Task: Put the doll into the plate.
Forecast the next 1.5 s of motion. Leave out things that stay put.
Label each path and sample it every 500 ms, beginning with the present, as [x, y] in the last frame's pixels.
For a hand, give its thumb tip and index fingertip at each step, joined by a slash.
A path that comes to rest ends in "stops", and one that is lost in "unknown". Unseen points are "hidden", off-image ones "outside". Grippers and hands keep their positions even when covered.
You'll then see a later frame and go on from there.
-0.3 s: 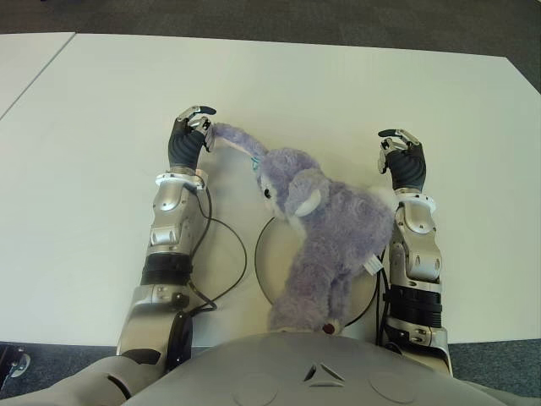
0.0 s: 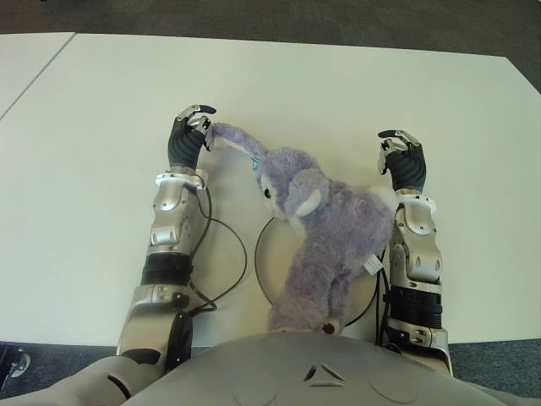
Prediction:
right robot hand: [381, 173]/[378, 134] [391, 170]/[391, 130] [381, 168]/[382, 131] [374, 170]/[371, 134]

